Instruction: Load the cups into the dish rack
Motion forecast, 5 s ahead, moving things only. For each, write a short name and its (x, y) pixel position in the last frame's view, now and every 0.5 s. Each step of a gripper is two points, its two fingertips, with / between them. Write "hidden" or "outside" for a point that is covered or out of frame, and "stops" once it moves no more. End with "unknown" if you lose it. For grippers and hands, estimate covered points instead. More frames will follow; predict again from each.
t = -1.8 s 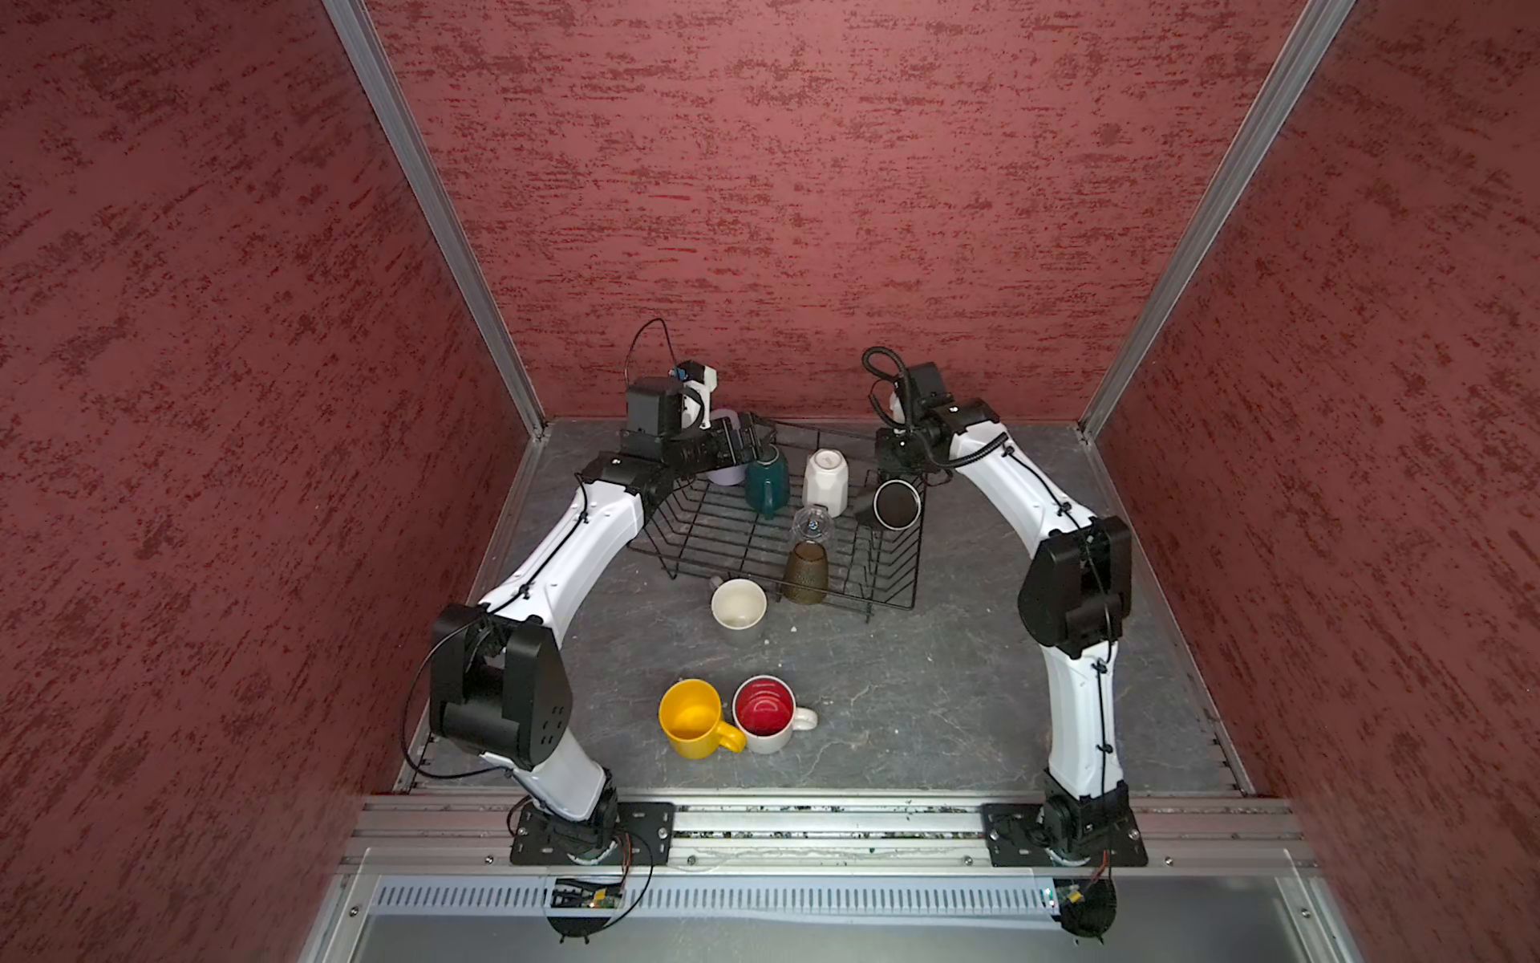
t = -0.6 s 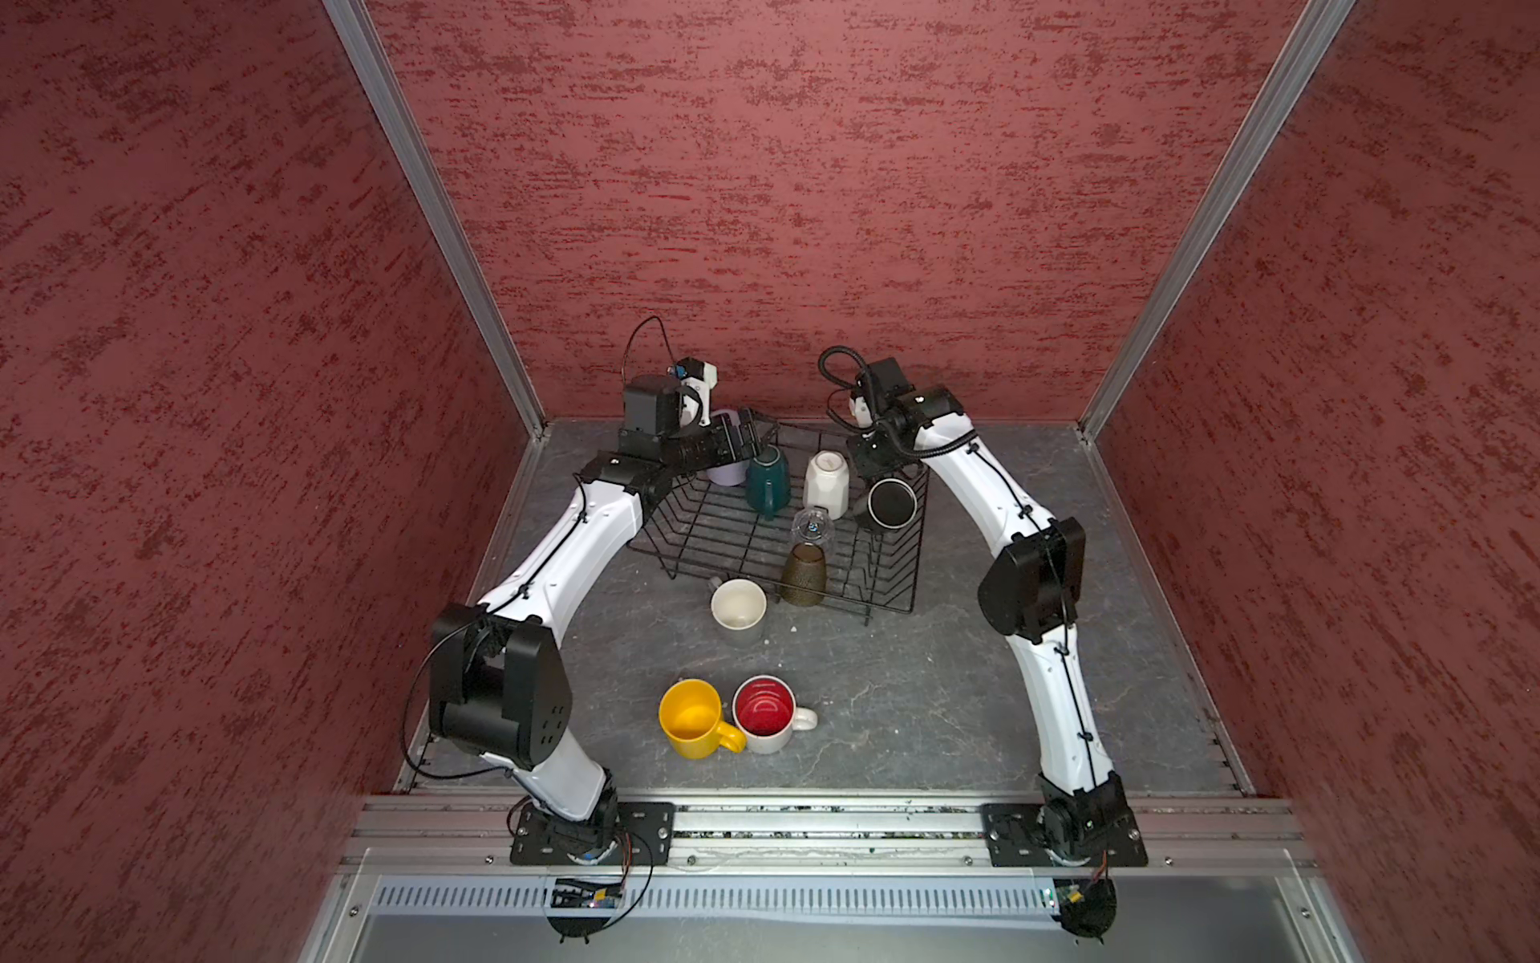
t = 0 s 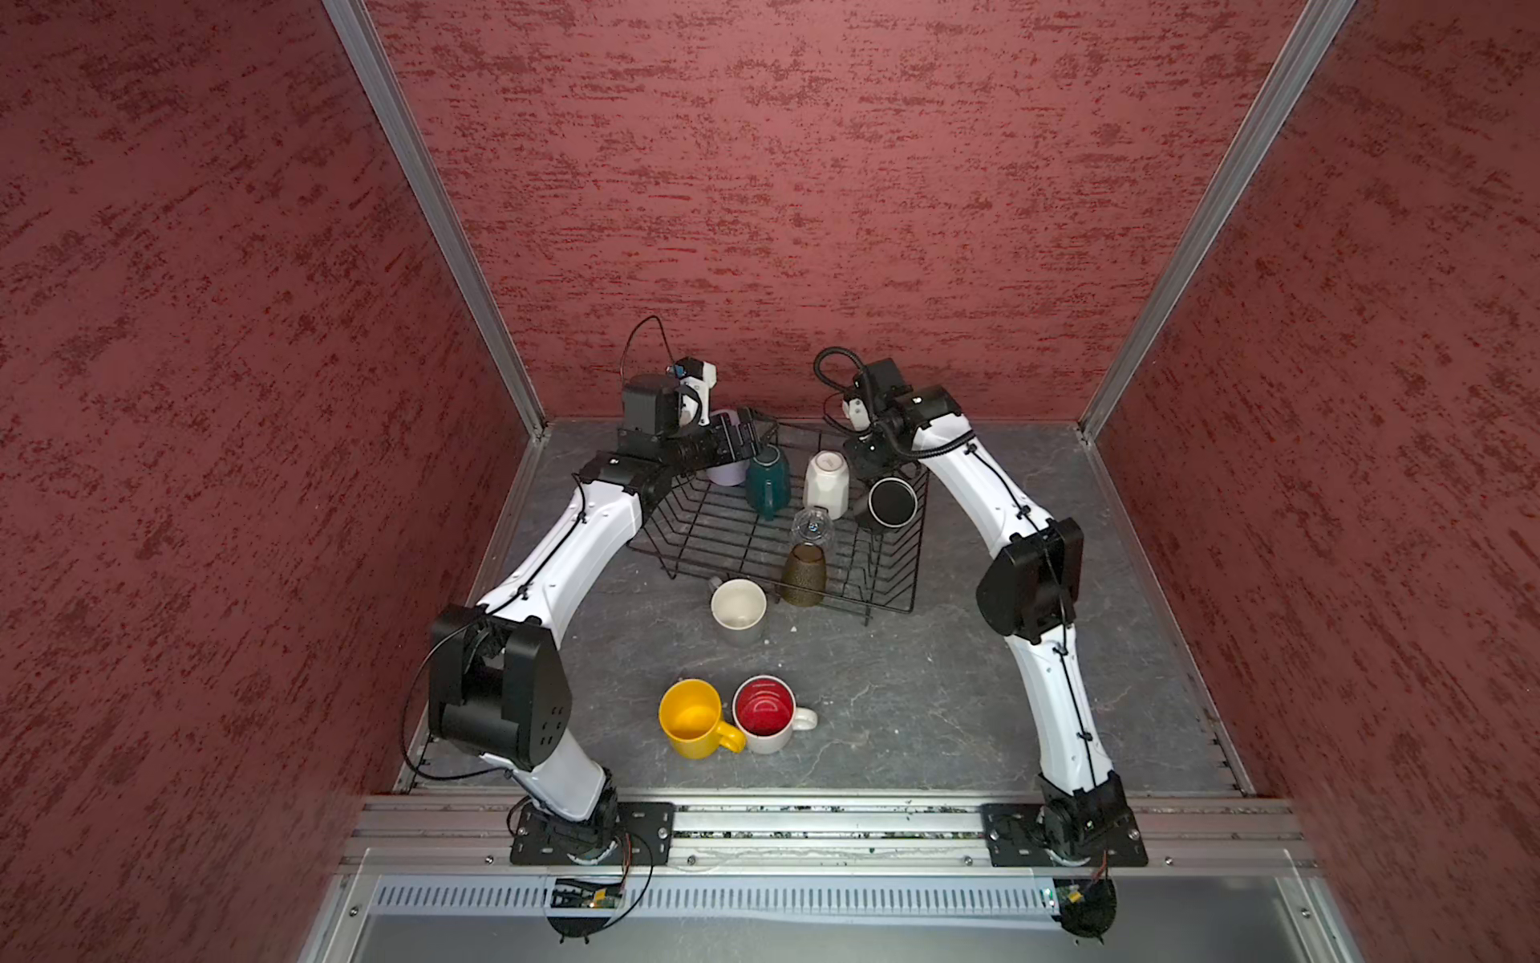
white mug with red interior: (768, 713) (768, 713) (768, 713) (768, 713) (768, 713) (768, 713) (768, 713) (768, 711) (792, 683) (834, 611) (854, 548)
robot's left gripper: (732, 435)/(775, 423) (731, 435)/(775, 423) (729, 431)/(773, 419) (719, 423)/(764, 412) (677, 416)/(727, 406) (650, 423)/(700, 410) (636, 426)/(685, 410) (634, 429)/(683, 411) (635, 429)/(683, 411) (682, 441)/(721, 427) (741, 486)/(781, 488)
robot's right gripper: (861, 468)/(868, 466) (853, 473)/(860, 470) (847, 488)/(865, 480) (851, 447)/(873, 442) (825, 525)/(847, 515) (787, 656)/(807, 643) (765, 693)/(783, 680) (783, 689)/(787, 685) (806, 680)/(809, 677) (860, 573)/(864, 570) (874, 542)/(877, 540)

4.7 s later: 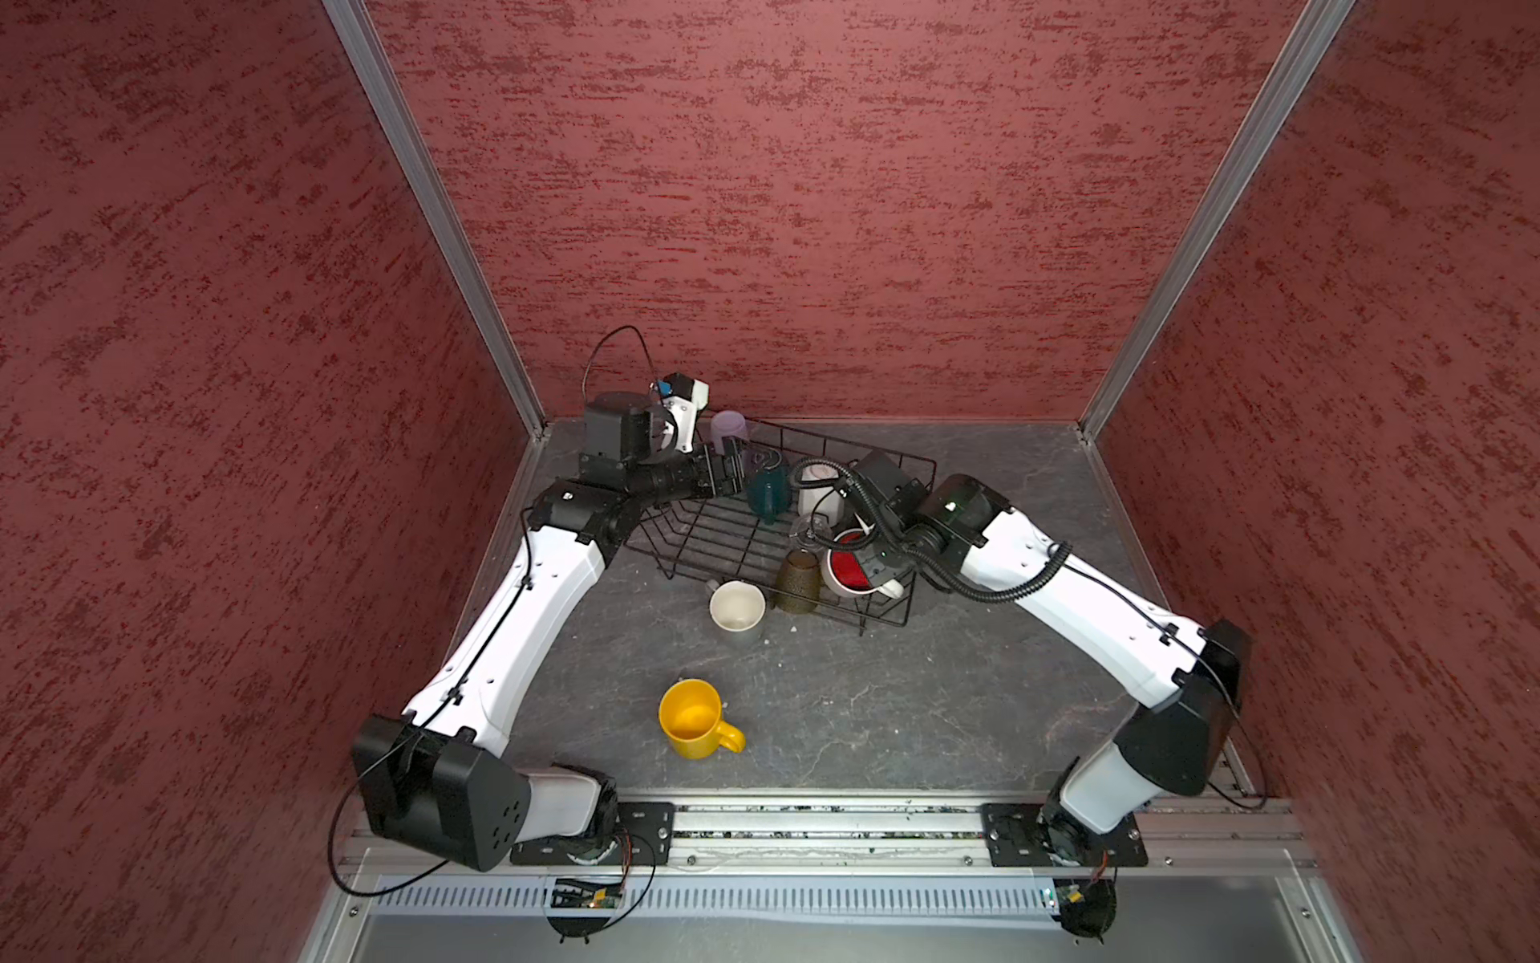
white mug with red interior: (852, 568) (857, 530) (867, 511) (852, 493) (827, 479) (824, 479) (821, 479) (821, 479) (809, 477) stops
robot's left gripper: (727, 460)/(768, 455) (751, 487)/(785, 506) (784, 455)/(812, 490) (776, 460)/(802, 489) (773, 460)/(787, 513) (770, 449)/(783, 510) (782, 445)/(787, 504) (787, 450)/(789, 508) (793, 452)/(792, 509) (810, 450)/(806, 508) (825, 455)/(818, 506)
robot's right gripper: (878, 551)/(881, 549) (880, 520)/(884, 519) (893, 507)/(897, 506) (883, 497)/(886, 497) (844, 474)/(846, 474) (834, 481)/(835, 481) (835, 475)/(836, 475) (833, 474)/(834, 474) (823, 472)/(824, 472) stops

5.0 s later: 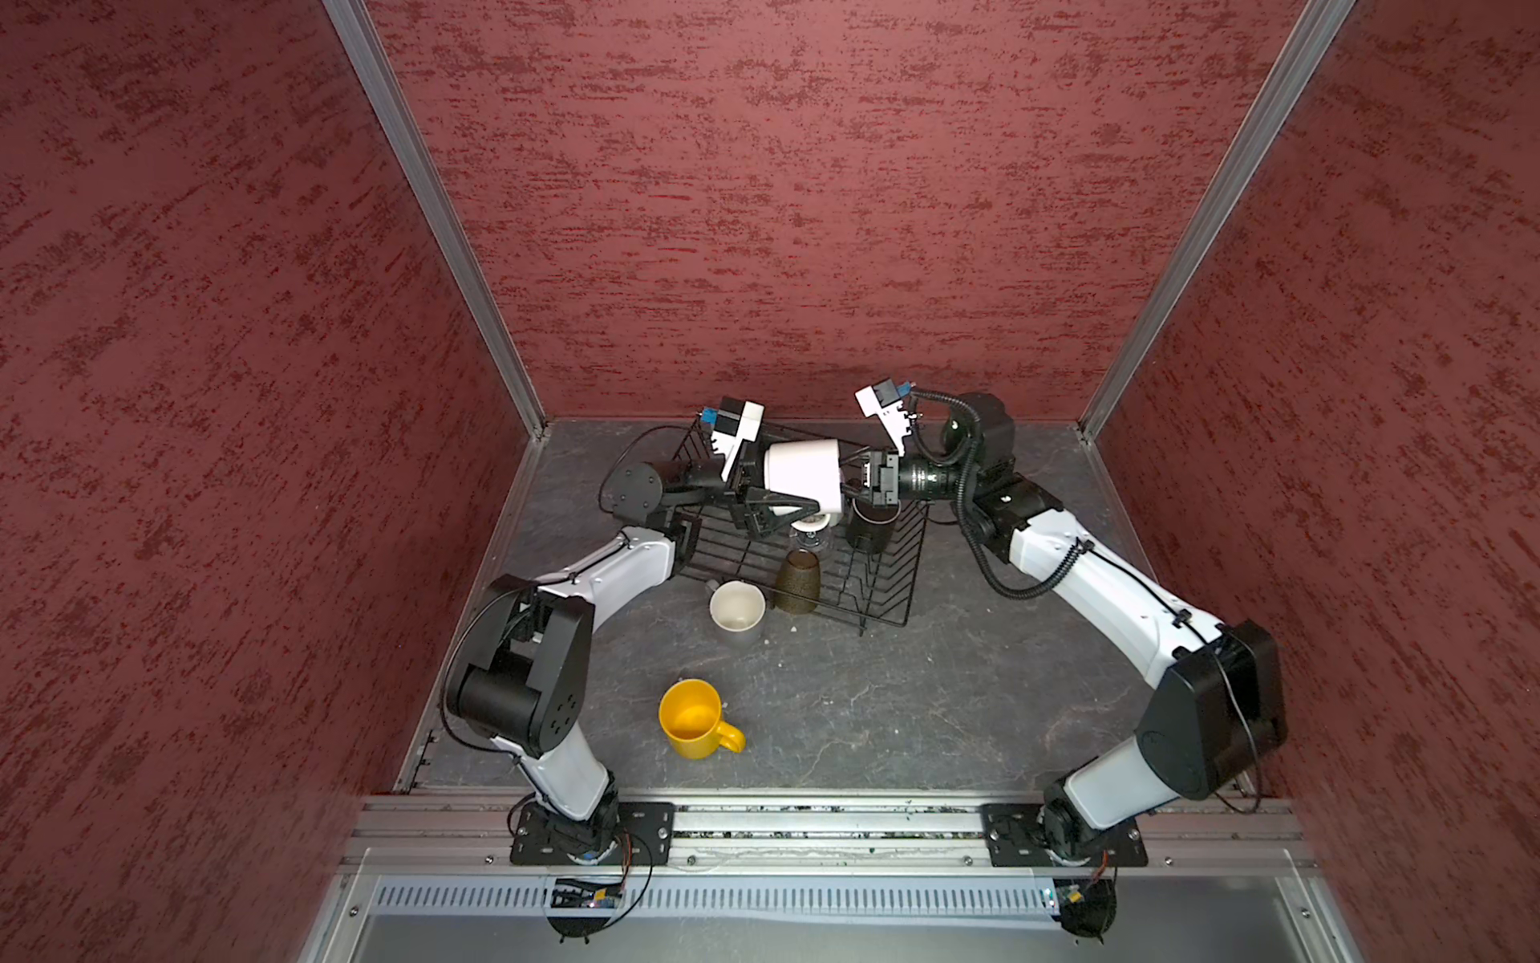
white mug with red interior: (801, 477) (801, 472) (800, 468) (794, 463) (781, 452) (756, 441) (727, 453) (715, 469) (712, 484) (712, 499) (712, 503)
robot's left gripper: (825, 455)/(818, 506) (825, 450)/(817, 498) (821, 447)/(814, 490) (810, 436)/(810, 474) (794, 435)/(803, 465) (751, 430)/(781, 440) (704, 447)/(748, 444) (692, 462)/(737, 459) (691, 478)/(736, 477) (693, 493)/(737, 493) (694, 502)/(738, 503)
robot's right gripper: (812, 475)/(812, 474) (812, 470)/(812, 470) (810, 467)/(811, 467) (813, 459)/(815, 459) (832, 451)/(841, 451) (882, 439)/(919, 443) (889, 454)/(934, 458) (889, 464)/(935, 466) (889, 468)/(935, 471) stops

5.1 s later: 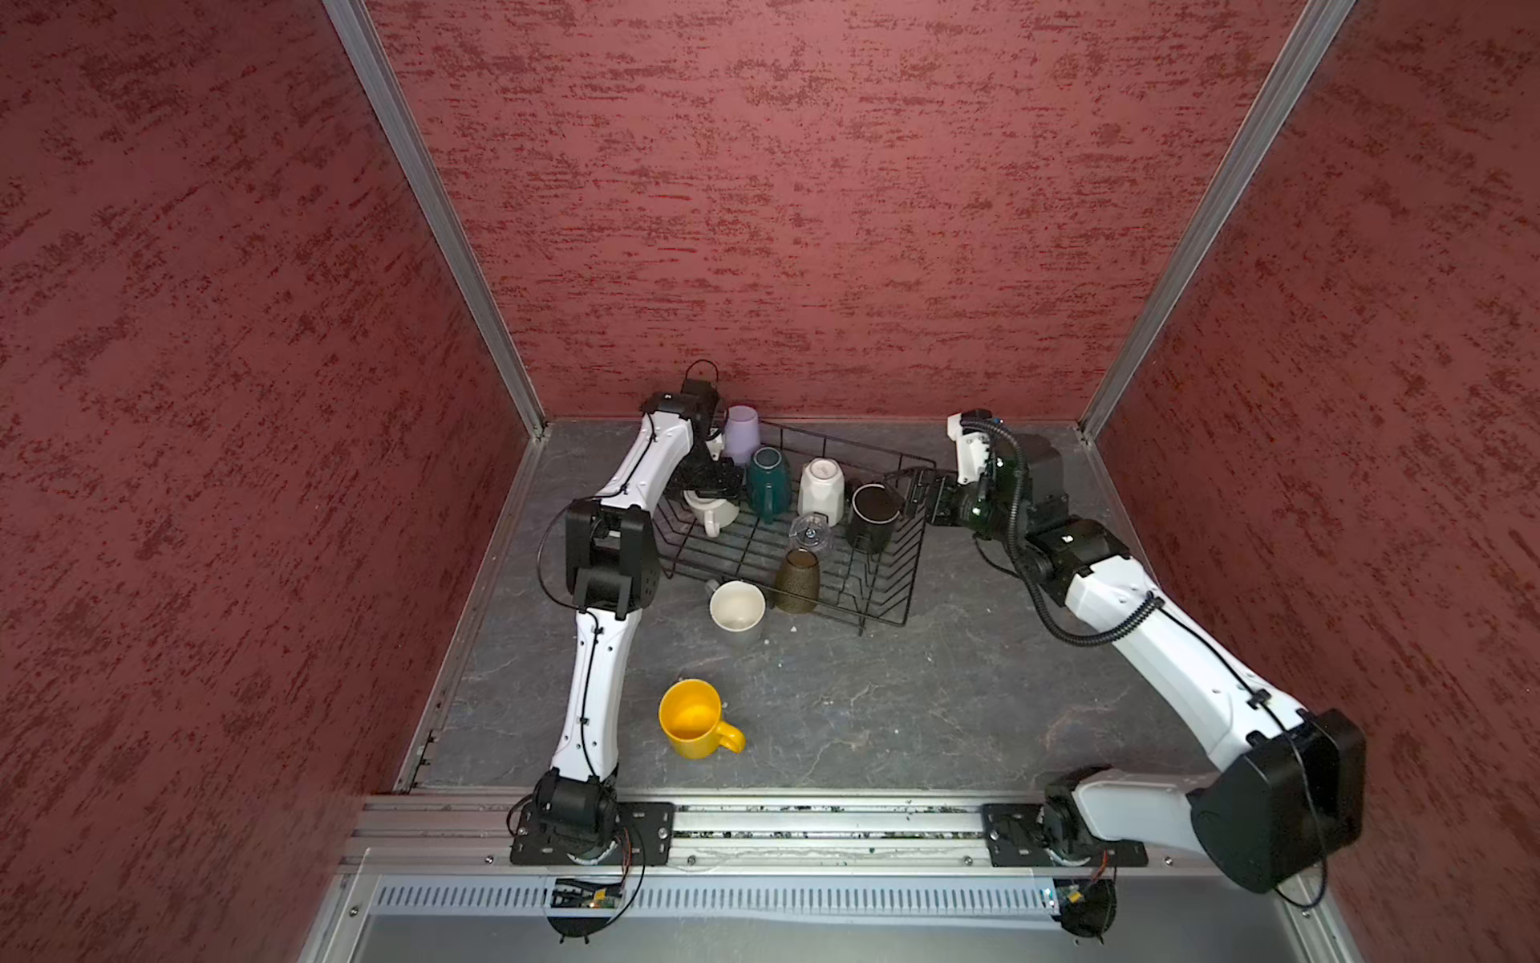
robot's left gripper: (694, 502)/(737, 503) (690, 501)/(734, 504) (681, 483)/(733, 486) (682, 497)/(734, 500) (688, 483)/(742, 488) (621, 447)/(679, 436) (604, 450)/(660, 432) stops
robot's right gripper: (886, 478)/(931, 483) (887, 482)/(930, 487) (890, 493)/(928, 498) (887, 499)/(925, 504) (872, 504)/(910, 504) (785, 592)/(821, 583) (751, 615)/(782, 611) (741, 618)/(768, 615) (742, 617)/(758, 615) (748, 624)/(752, 623) (745, 603)/(749, 603)

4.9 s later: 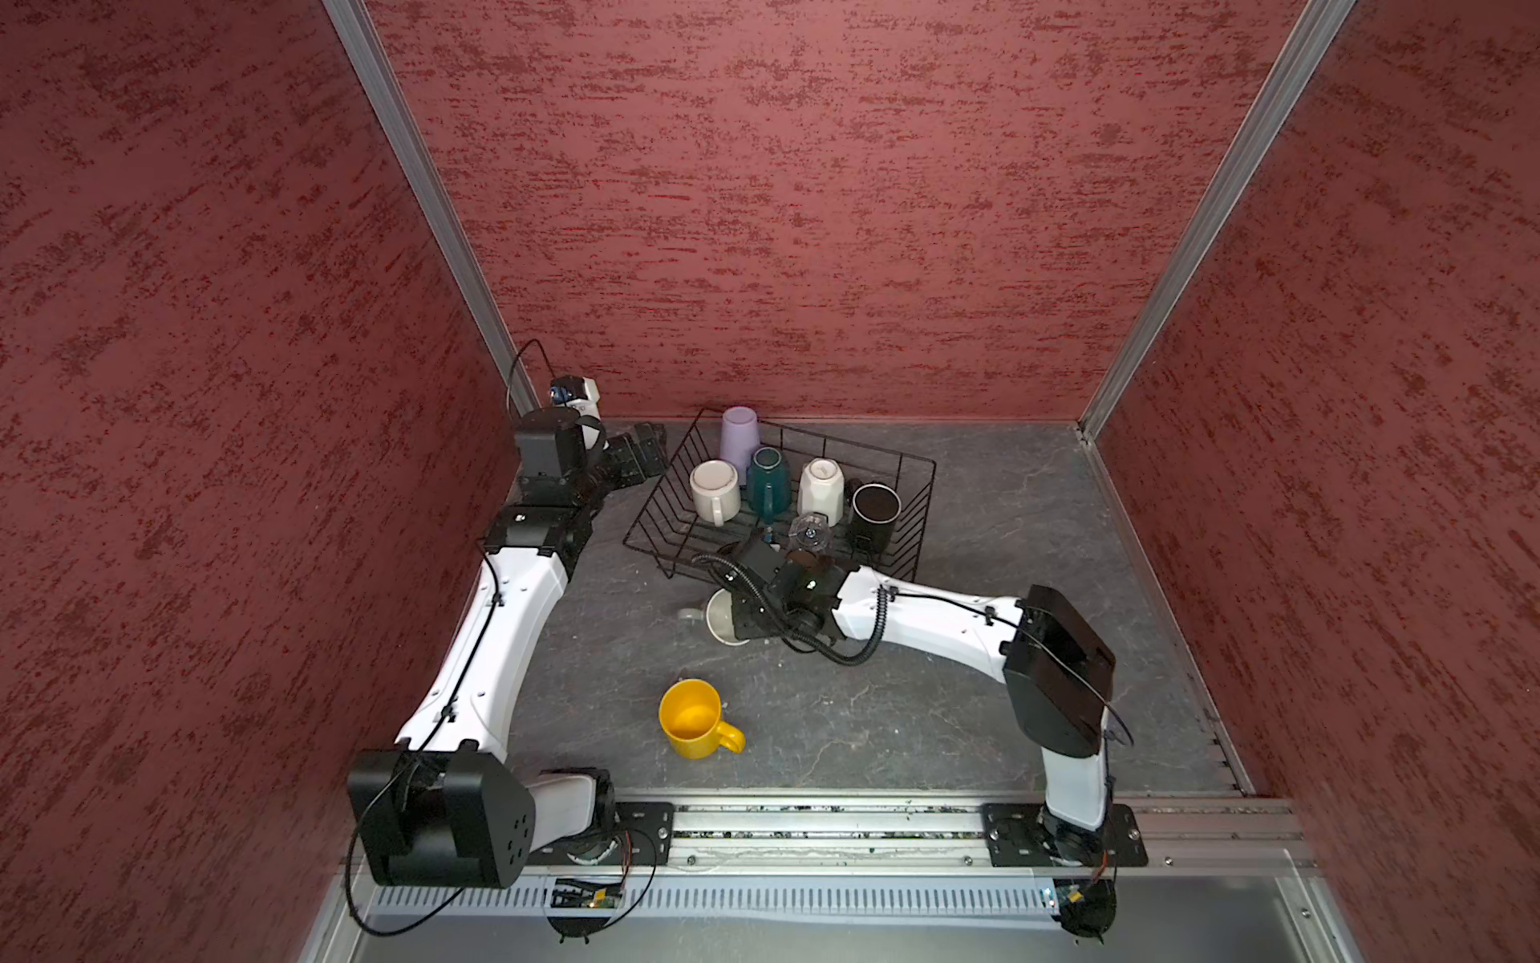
gray mug with cream interior: (729, 619) (744, 578) (816, 518) (810, 522) (807, 524) (806, 523) (807, 519) (808, 515) (801, 501) (779, 483) (739, 494)
robot's left gripper: (605, 445)/(662, 430) (612, 421)/(658, 411) (687, 414)/(713, 451) (763, 439)/(764, 497) (799, 470)/(789, 522) (817, 478)/(809, 514) (824, 490)/(821, 498) (824, 486)/(822, 493) (819, 479)/(819, 486) (789, 436)/(792, 441) (752, 458)/(758, 459)
robot's right gripper: (748, 614)/(752, 614) (767, 577)/(770, 577) (829, 524)/(830, 525) (822, 528)/(823, 530) (820, 532)/(820, 534) (820, 531)/(820, 533) (822, 528)/(823, 529) (822, 525)/(822, 527) (819, 511)/(823, 521) (864, 490)/(883, 509) (888, 497)/(923, 517)

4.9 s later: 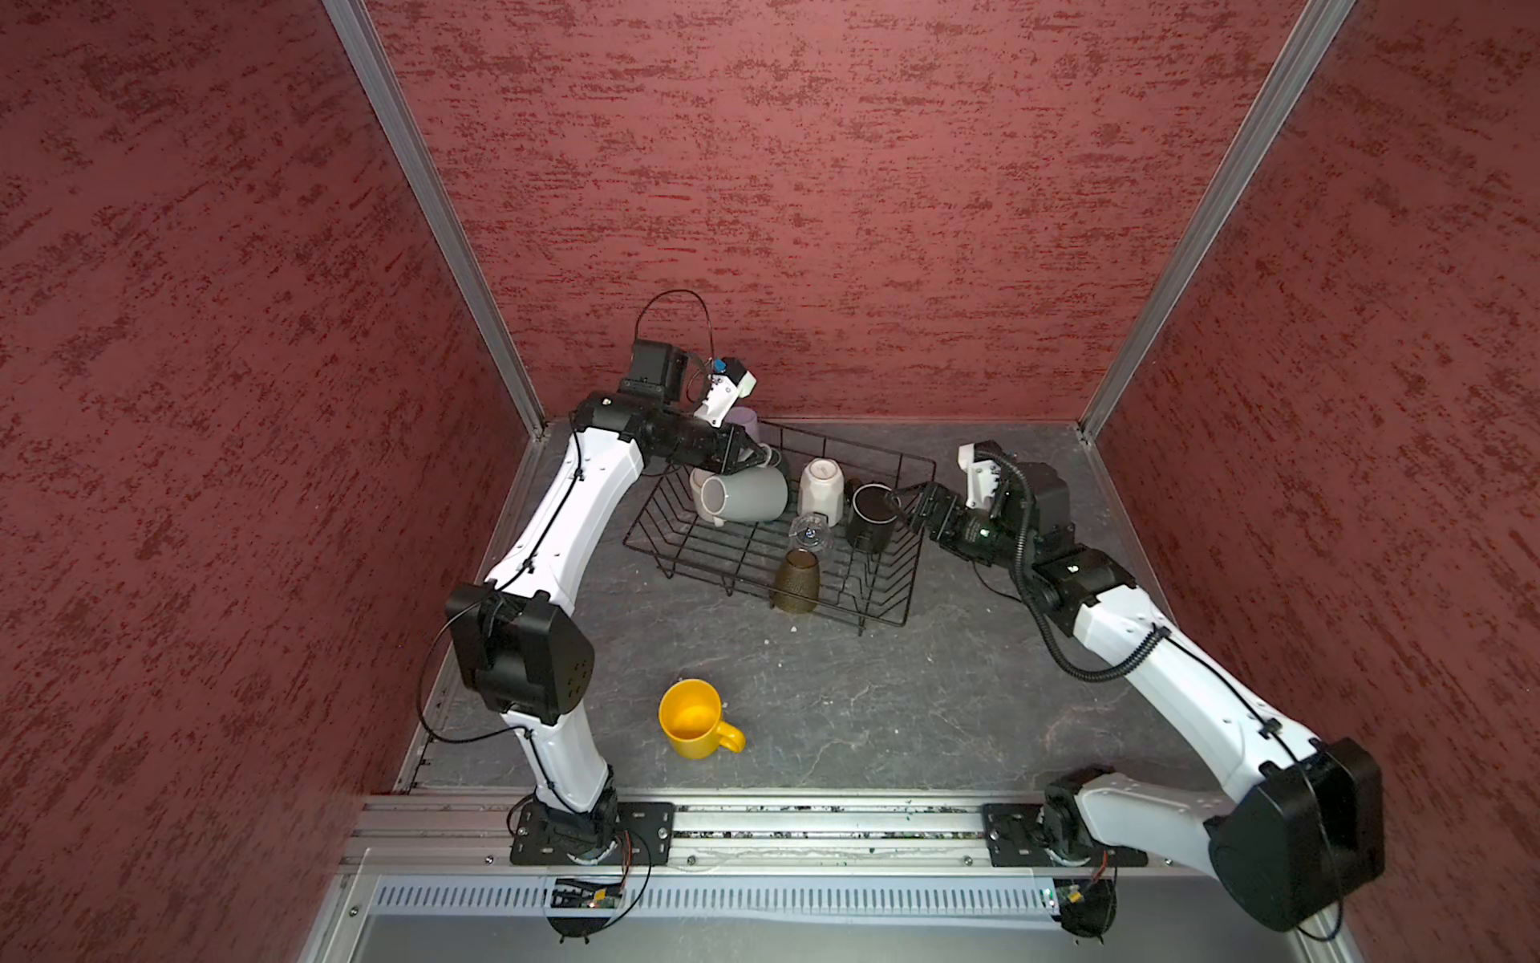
gray mug with cream interior: (744, 494) (711, 498) (691, 506) (706, 515) (722, 528) (735, 543) stops
robot's left gripper: (757, 455)/(763, 457) (719, 461)/(725, 462) (700, 473)/(706, 473) (712, 490)/(718, 490) (738, 502)/(745, 503) (750, 515)/(756, 516) (750, 521)/(760, 522) (740, 519)/(771, 523) (733, 510)/(782, 516) (703, 440)/(758, 445) (613, 425)/(665, 414)
robot's right gripper: (887, 497)/(922, 517) (890, 500)/(927, 517) (891, 502)/(929, 517) (890, 504)/(929, 520) (890, 506)/(929, 522) (889, 510)/(928, 526) (889, 510)/(928, 527) (889, 511)/(928, 527) (889, 512)/(928, 528) (891, 509)/(930, 518) (784, 597)/(820, 584)

